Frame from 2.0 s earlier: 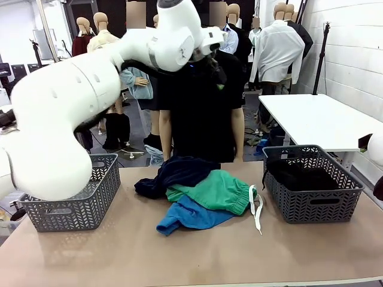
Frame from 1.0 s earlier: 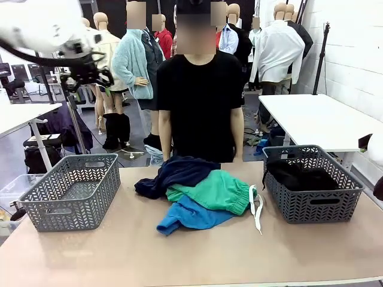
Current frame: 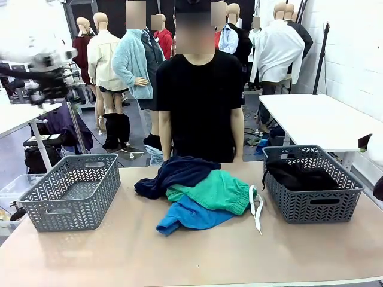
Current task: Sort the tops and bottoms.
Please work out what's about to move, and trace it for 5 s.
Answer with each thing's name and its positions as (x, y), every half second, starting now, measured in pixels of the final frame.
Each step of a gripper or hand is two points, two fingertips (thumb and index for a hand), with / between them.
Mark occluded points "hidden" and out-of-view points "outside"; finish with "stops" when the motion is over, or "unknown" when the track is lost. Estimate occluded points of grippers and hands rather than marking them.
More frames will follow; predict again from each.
robot's left gripper: (74, 114)/(45, 117) (32, 140)/(1, 145) stops
robot's right gripper: outside/(365, 150) outside/(365, 150) outside/(377, 121) (317, 69)/(287, 82) (243, 91)/(223, 108) (231, 108)/(213, 124) (234, 102)/(215, 118) (204, 127)/(188, 141) (198, 148)/(184, 160) (198, 155)/(185, 166) (197, 159)/(186, 168)

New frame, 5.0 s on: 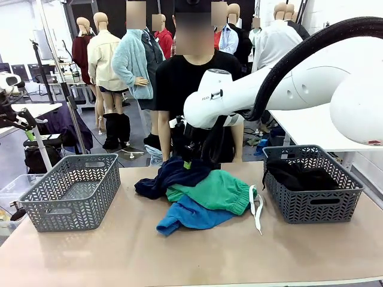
navy blue shorts: (178, 176) (177, 176) (176, 175) (178, 165) (211, 123) (216, 110) (228, 111) (220, 109) stops
hand on the left: (171, 174)/(167, 182) (171, 174)/(167, 182) (171, 174)/(167, 182) (171, 174)/(167, 182) (171, 174)/(167, 182) (171, 174)/(167, 182) (171, 174)/(167, 182) (171, 174)/(167, 182) (170, 174)/(166, 182) (169, 174)/(166, 182) (163, 174)/(159, 182)
hand on the right: (232, 170)/(236, 178) (232, 170)/(236, 178) (232, 170)/(236, 178) (232, 170)/(236, 178) (232, 170)/(236, 178) (232, 170)/(236, 178) (231, 168)/(235, 176) (233, 142)/(241, 146) (292, 107)/(301, 106) (292, 124)/(302, 136) (287, 126)/(296, 140)
robot's right gripper: (197, 159)/(186, 168) (193, 164)/(188, 168) (190, 165)/(189, 165) (192, 152)/(191, 152) (211, 88)/(210, 89) (226, 59)/(225, 59) (230, 60)/(229, 61) stops

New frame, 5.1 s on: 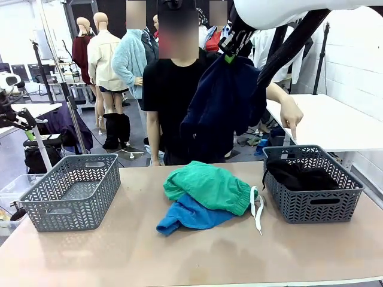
navy blue shorts: (223, 109) (223, 109) (223, 109) (251, 91) (289, 100) (309, 127) (314, 150) (315, 164) stops
hand on the left: (161, 174)/(157, 182) (161, 175)/(157, 183) (163, 175)/(160, 183) (168, 175)/(165, 183) stops
hand on the right: (285, 126)/(295, 140) (283, 125)/(291, 139) (280, 127)/(289, 141) (284, 123)/(294, 137) (286, 121)/(295, 135) stops
robot's right gripper: (229, 60)/(228, 60) (229, 60)/(228, 60) (229, 60)/(228, 60) (262, 43)/(261, 44) (336, 54)/(335, 54) (332, 90)/(331, 90) (319, 123)/(318, 123) (308, 156)/(307, 157) (316, 144)/(304, 147) (330, 118)/(303, 126) (333, 111)/(305, 120)

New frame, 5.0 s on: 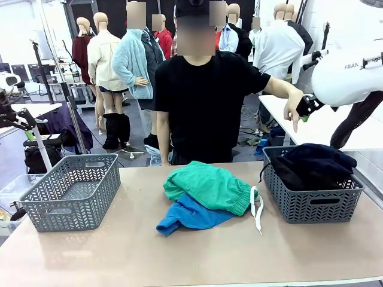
hand on the right: (286, 118)/(296, 132) (281, 123)/(285, 126) (227, 163)/(233, 170) (230, 166)/(235, 174) (233, 170)/(236, 178) stops
robot's left gripper: (31, 140)/outside (31, 140)/outside (33, 139)/(2, 144) (80, 132)/(55, 131) (124, 157)/(104, 150) (128, 162)/(108, 154) (164, 197)/(147, 186) (184, 215)/(168, 202) (185, 221)/(171, 207) (182, 226)/(171, 214) (179, 222)/(174, 217)
robot's right gripper: (333, 111)/(305, 120) (333, 113)/(304, 122) (357, 109)/(326, 117) outside outside outside stops

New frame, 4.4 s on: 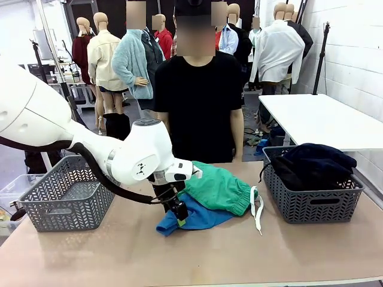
bright blue shirt: (195, 214) (194, 212) (193, 210) (184, 189) (188, 155) (201, 95) (203, 83) stops
green shorts with white drawstring: (209, 188) (209, 187) (210, 187) (205, 185) (190, 194) (183, 202) stops
hand on the left: (171, 175)/(167, 183) (171, 175)/(167, 183) (171, 175)/(167, 183) (171, 175)/(167, 183) (170, 175)/(167, 183) (170, 175)/(166, 183) (170, 174)/(167, 182) (167, 156)/(160, 162) (121, 110)/(114, 112) (92, 135)/(82, 149) (87, 136)/(77, 148)
hand on the right: (232, 170)/(236, 178) (232, 170)/(236, 178) (232, 170)/(236, 178) (232, 170)/(236, 178) (232, 170)/(236, 178) (232, 170)/(236, 178) (232, 170)/(236, 178) (232, 170)/(236, 178) (232, 170)/(236, 178) (230, 169)/(233, 178) (224, 169)/(228, 178)
robot's left gripper: (183, 226)/(170, 212) (180, 223)/(173, 216) (176, 214)/(175, 213) (168, 171)/(167, 170) (172, 112)/(171, 111) (179, 35)/(177, 34) (179, 11)/(176, 10) stops

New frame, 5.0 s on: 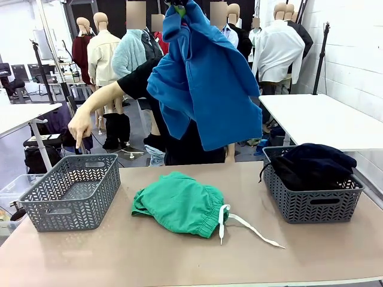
bright blue shirt: (204, 81) (194, 70) (184, 59) (147, 40) (61, 53) (57, 103) (59, 148) (60, 171) (60, 173) (59, 186) (58, 189)
hand on the left: (87, 136)/(77, 148) (89, 135)/(79, 148) (90, 134)/(81, 148) (92, 132)/(83, 145) (92, 130)/(83, 143) (93, 130)/(84, 143) (98, 131)/(88, 144) (99, 132)/(89, 146) (100, 133)/(91, 146) (100, 133)/(93, 146) (101, 132)/(94, 144)
hand on the right: (224, 169)/(228, 178) (226, 169)/(230, 178) (229, 169)/(232, 178) (231, 170)/(235, 178) stops
robot's left gripper: (180, 13)/(177, 12) (180, 13)/(177, 12) (172, 5)/(170, 4) outside outside (27, 52)/(23, 52) (42, 105)/(39, 106) (49, 135)/(46, 136) (49, 135)/(46, 136) (67, 167)/(64, 168) (73, 180)/(70, 180)

